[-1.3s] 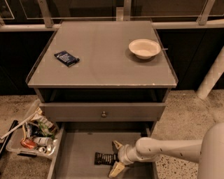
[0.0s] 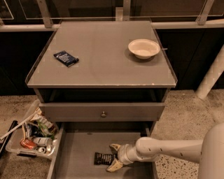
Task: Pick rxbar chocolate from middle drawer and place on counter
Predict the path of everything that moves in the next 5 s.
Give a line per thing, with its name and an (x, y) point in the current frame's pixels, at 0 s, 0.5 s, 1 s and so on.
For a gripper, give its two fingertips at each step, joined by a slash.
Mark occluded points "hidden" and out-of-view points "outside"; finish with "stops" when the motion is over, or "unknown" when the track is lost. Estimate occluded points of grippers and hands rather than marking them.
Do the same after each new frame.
black chocolate rxbar: (107, 159) (107, 159) (107, 158) (109, 156) (114, 149) (120, 137) (124, 127) (121, 122) (117, 110) (114, 95) (113, 83)
robot gripper: (110, 145)/(107, 170) (110, 148)/(107, 168) (109, 150)/(108, 165) (111, 150)/(110, 162) (117, 142)/(115, 156) (123, 130)/(121, 145) (126, 120)/(125, 135) (123, 115)/(122, 131) (120, 102)/(119, 118) (117, 86)/(117, 104) (116, 74)/(115, 92)

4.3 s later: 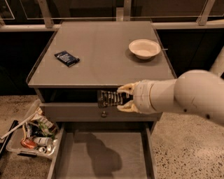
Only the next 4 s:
black chocolate rxbar: (114, 99) (113, 87) (112, 76) (111, 66) (110, 60) (107, 56) (102, 58) (99, 60) (99, 60)
robot gripper: (117, 90)/(117, 107) (116, 78)/(116, 96) (115, 66)/(114, 85) (114, 57)/(113, 75) (113, 52)/(111, 68) (110, 49)/(108, 64) (105, 52)/(103, 65) (102, 53)/(100, 66) (102, 53)/(100, 67)

